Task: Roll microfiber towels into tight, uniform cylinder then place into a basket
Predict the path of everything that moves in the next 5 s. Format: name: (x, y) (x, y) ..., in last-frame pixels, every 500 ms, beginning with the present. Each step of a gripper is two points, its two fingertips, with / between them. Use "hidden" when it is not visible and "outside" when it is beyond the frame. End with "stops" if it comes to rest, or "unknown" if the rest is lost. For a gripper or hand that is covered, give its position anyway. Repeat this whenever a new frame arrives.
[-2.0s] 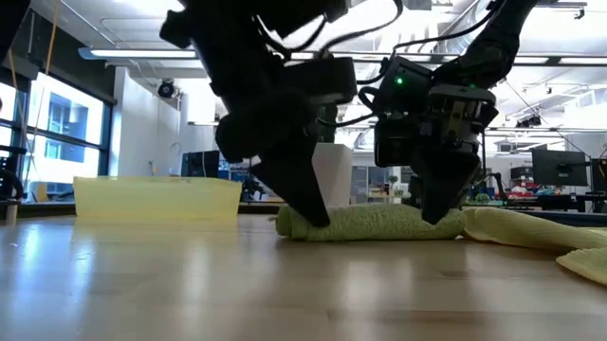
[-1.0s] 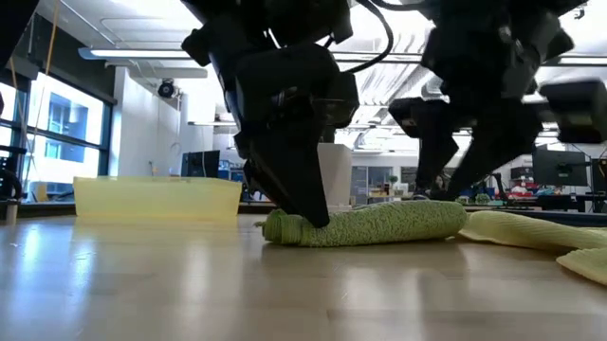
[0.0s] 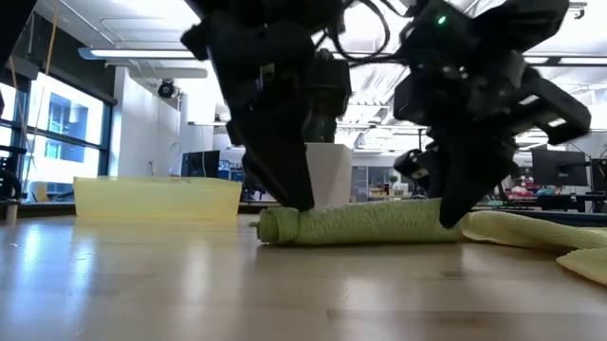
green microfiber towel: (362, 223) (358, 209) (360, 210) (358, 222) (359, 219) (359, 216) (357, 208) (359, 212) (358, 215) (353, 222) (353, 220)
robot's left gripper: (309, 193)/(312, 179) (318, 156)/(315, 152) (334, 138)/(335, 141) (319, 200)/(321, 205) (313, 221)/(315, 225) (310, 224)/(313, 227) (310, 224)/(314, 227) (309, 225)/(314, 227) (309, 224)/(314, 227) (309, 224)/(315, 222) (313, 197)/(319, 191)
robot's right gripper: (440, 223)/(439, 223) (429, 199)/(429, 200) (426, 210)/(426, 211) (420, 228)/(420, 229) (432, 175)/(414, 186) (442, 204)/(424, 197) (393, 161)/(382, 160) (426, 170)/(413, 167) (414, 189)/(393, 181) (414, 246)/(391, 232) (405, 243)/(402, 242)

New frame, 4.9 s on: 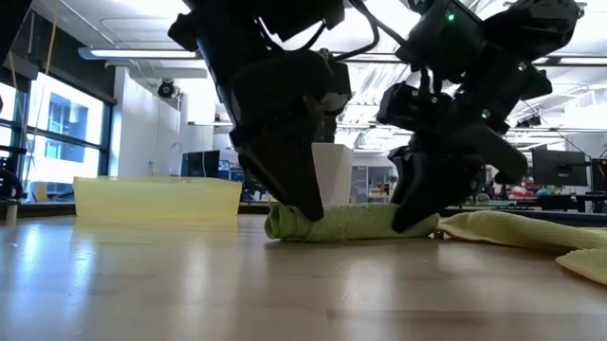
green microfiber towel: (352, 222) (357, 213) (360, 212) (360, 216) (327, 212) (251, 130) (199, 140) (183, 169) (182, 185) (185, 191) (187, 196)
robot's left gripper: (312, 198)/(320, 191) (324, 172)/(328, 171) (369, 162)/(376, 165) (361, 206)/(365, 212) (331, 198)/(332, 199) (257, 114)/(258, 114) (197, 123)/(198, 124) (181, 162)/(182, 163) (186, 179)/(187, 180) (198, 183)/(200, 184) (203, 192)/(205, 192)
robot's right gripper: (405, 243)/(399, 240) (414, 241)/(414, 243) (412, 231)/(411, 233) (407, 224)/(406, 230) (436, 162)/(427, 172) (435, 131)/(430, 139) (434, 139)/(430, 144) (432, 139)/(429, 143) (429, 136)/(426, 141) (423, 132)/(420, 137) (422, 132)/(420, 137)

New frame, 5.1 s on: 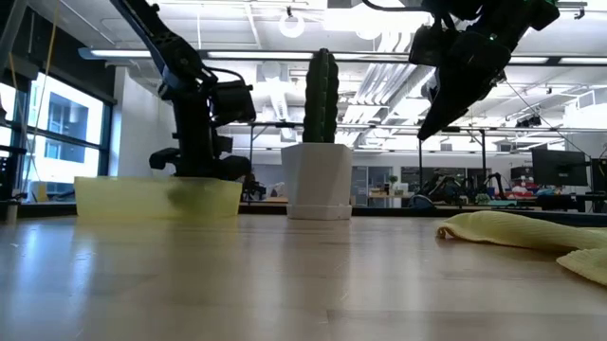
yellow microfiber towel: (555, 240) (555, 240) (555, 240) (555, 240) (541, 243) (491, 248) (467, 247) (455, 244) (451, 243) (440, 242) (420, 240)
robot's left gripper: (203, 195)/(205, 195) (203, 183)/(215, 186) (247, 147)/(258, 145) (317, 90)/(325, 77) outside outside (349, 35)/(360, 14) (340, 104)/(352, 94) (298, 143)/(295, 141) (283, 217)/(282, 219) (222, 230)/(205, 222)
robot's right gripper: (422, 132)/(420, 137) (422, 132)/(420, 137) (507, 144)/(503, 156) outside outside (449, 219)/(443, 225) (587, 220)/(566, 235) (443, 206)/(438, 201) (457, 180)/(451, 190) (470, 233)/(466, 235) (432, 230)/(429, 225)

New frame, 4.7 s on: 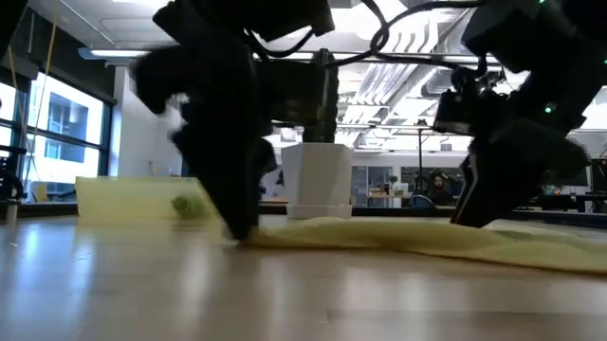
yellow microfiber towel: (432, 242) (412, 240) (400, 239) (401, 239) (402, 239) (401, 234) (390, 210) (379, 187) (376, 198) (379, 214) (381, 216)
robot's left gripper: (247, 226)/(239, 221) (226, 224)/(211, 214) (256, 180)/(240, 165) (240, 177)/(208, 184) (231, 197)/(202, 206) (230, 221)/(208, 231) (216, 217)/(214, 217) (172, 86)/(171, 85) (234, 115)/(234, 115) (248, 168)/(248, 168) (276, 172)/(276, 172)
robot's right gripper: (454, 235)/(451, 234) (424, 219)/(421, 215) (514, 166)/(493, 174) outside/(560, 196) outside/(567, 260) outside/(574, 263) (604, 265)/(601, 264) (586, 124)/(584, 125) (485, 156)/(484, 156) (456, 183)/(456, 183) (446, 188)/(446, 188)

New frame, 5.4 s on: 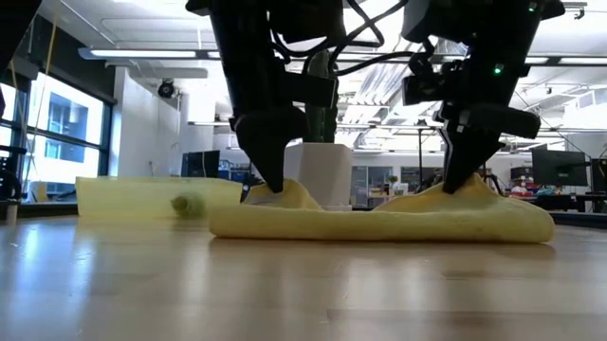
yellow microfiber towel: (383, 215) (384, 214) (379, 221) (379, 222) (375, 223) (375, 225) (381, 225) (376, 226) (370, 227) stops
robot's left gripper: (279, 172)/(280, 172) (281, 168)/(282, 168) (280, 174)/(280, 174) (279, 176)/(279, 176) (261, 182)/(261, 182) (247, 173)/(250, 178) (283, 163)/(285, 161) (268, 203)/(272, 205) (257, 205)/(257, 210) (264, 185)/(263, 190) (348, 155)/(354, 153)
robot's right gripper: (447, 190)/(447, 190) (449, 187)/(449, 187) (445, 189)/(442, 184) (451, 207)/(445, 202) (447, 229)/(440, 223) (445, 228)/(437, 221) (459, 222)/(448, 214) (464, 232)/(454, 224) (474, 235)/(466, 230) (483, 216)/(467, 213) (434, 198)/(418, 191)

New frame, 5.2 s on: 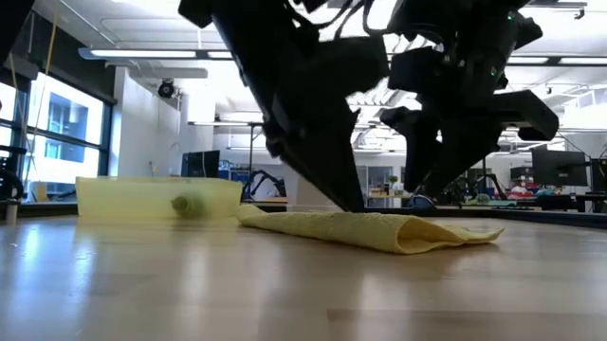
yellow microfiber towel: (368, 231) (337, 233) (300, 231) (300, 231) (300, 231) (300, 231) (300, 231) (300, 231) (312, 233) stops
robot's left gripper: (357, 180)/(364, 180) (262, 216)/(256, 221) (204, 152)/(189, 152) (170, 74)/(159, 69) (211, 113)/(205, 107) (211, 150)/(199, 143) (220, 146)/(206, 141) (234, 176)/(211, 183) (248, 218)/(223, 228) (239, 225)/(218, 231) (235, 230)/(219, 232)
robot's right gripper: (425, 192)/(408, 189) (406, 208)/(390, 204) (427, 195)/(405, 190) (450, 148)/(433, 148) (425, 146)/(409, 145) (392, 162)/(379, 160) (404, 179)/(388, 176) (416, 198)/(393, 190) (426, 223)/(398, 215) (435, 245)/(403, 234) (428, 260)/(411, 253)

